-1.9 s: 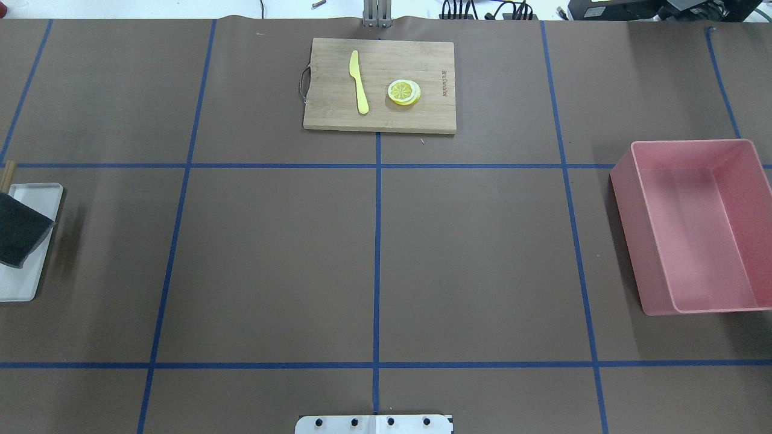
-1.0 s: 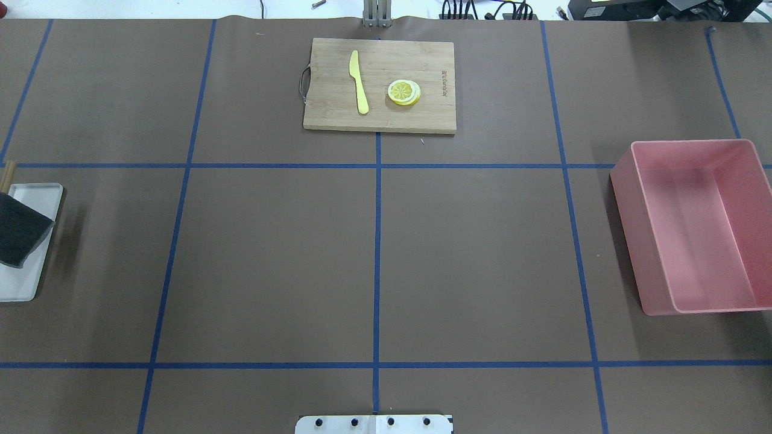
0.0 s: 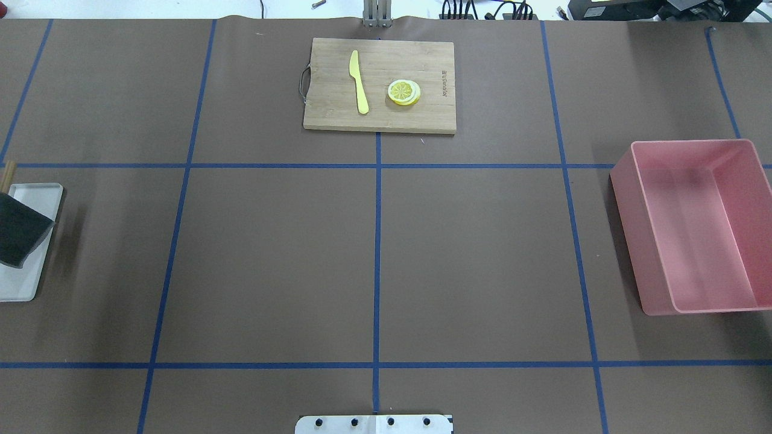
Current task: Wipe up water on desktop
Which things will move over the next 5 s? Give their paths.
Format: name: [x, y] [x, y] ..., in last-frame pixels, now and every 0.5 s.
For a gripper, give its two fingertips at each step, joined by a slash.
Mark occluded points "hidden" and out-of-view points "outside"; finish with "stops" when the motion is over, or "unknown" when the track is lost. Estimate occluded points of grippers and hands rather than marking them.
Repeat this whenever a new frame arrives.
gray and pink cloth: [18, 228] [18, 228] [18, 228] [18, 228] [18, 228] [18, 228] [18, 226] [18, 223] [18, 218] [16, 208] [22, 165]

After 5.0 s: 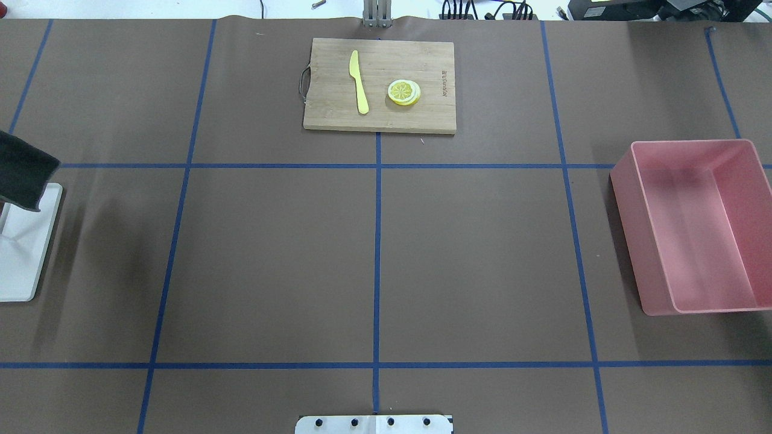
gray and pink cloth: [21, 169] [35, 117] [127, 116] [227, 126] [302, 138] [359, 131] [398, 129] [426, 137] [448, 145] [450, 149] [451, 151]
robot's left gripper: outside [2, 94]/[3, 94] [83, 83]/[84, 82] [208, 104]/[209, 103] [293, 117]/[294, 116] [347, 106]/[348, 105] [394, 97]/[394, 95] [421, 103]/[422, 102] [433, 115]/[434, 113] [436, 127]/[437, 125] [441, 131]/[442, 130]
robot's right gripper: outside outside outside [696, 109]/[742, 104] [615, 115]/[655, 108] [548, 136]/[586, 120] [487, 166]/[527, 145] [449, 194]/[491, 170] [445, 194]/[485, 170] [450, 186]/[486, 165] [455, 181]/[482, 165]

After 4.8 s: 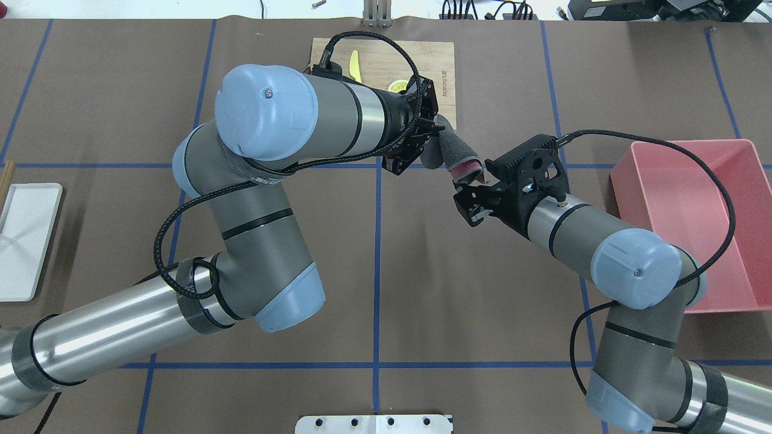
gray and pink cloth: [451, 149] [451, 155] [451, 160] [453, 169] [457, 177] [460, 174] [464, 173] [470, 171] [483, 172] [507, 182] [530, 194]
robot's left gripper: [439, 129]/[439, 128] [444, 135]/[445, 133] [442, 136]/[443, 135] [408, 152]/[413, 143] [361, 173]/[391, 137] [303, 166]/[348, 143] [240, 131]/[291, 135] [117, 85]/[171, 110] outside outside outside
robot's right gripper: [453, 183]/[484, 165] [458, 178]/[480, 166] [470, 172]/[472, 171] [473, 173]/[474, 172] [474, 169]/[475, 168] [477, 165]/[479, 164] [480, 165]/[482, 164] [487, 162]/[488, 162] [500, 164]/[501, 163] [520, 170]/[522, 169] [571, 193]/[572, 192]

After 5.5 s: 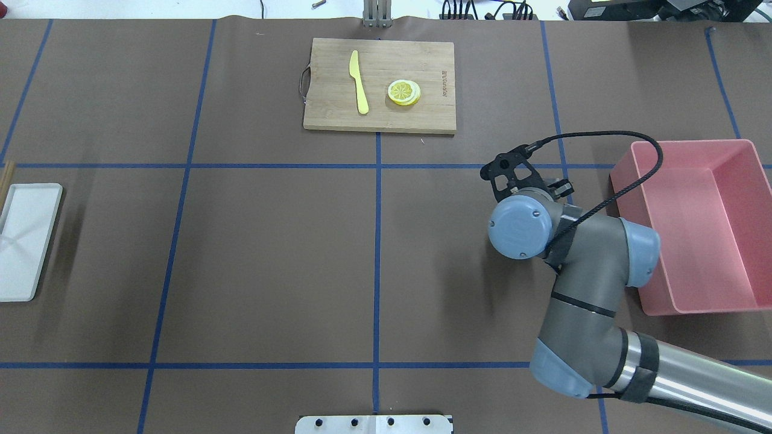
gray and pink cloth: hidden hidden [429, 222] hidden hidden hidden hidden [416, 193] [538, 151] [656, 147] [711, 184]
robot's right gripper: [538, 197]/[540, 197] [463, 204]/[464, 203] [446, 228]/[447, 227] [543, 229]/[545, 228] [593, 239]/[594, 238] [499, 243]/[500, 243] [413, 247]/[414, 246] [432, 210]/[434, 210] [556, 151]/[558, 151] [689, 143]/[691, 143] [764, 187]/[768, 186]

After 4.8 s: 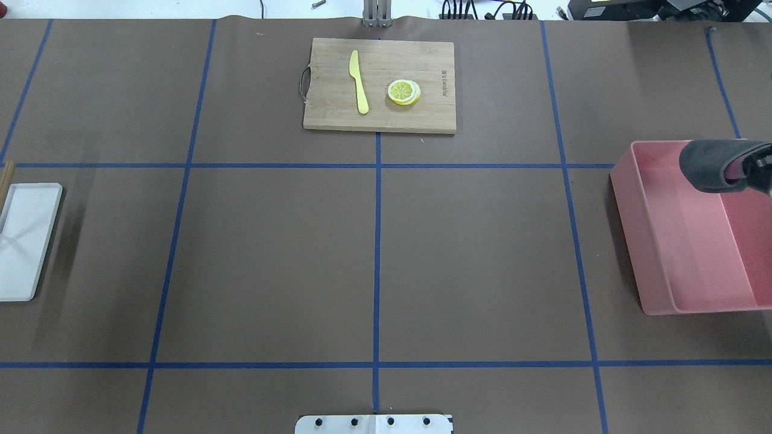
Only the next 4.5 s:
gray and pink cloth: [716, 165] [701, 218] [695, 237] stops
robot's right gripper: [744, 169]/[746, 168] outside outside outside outside outside outside outside stops

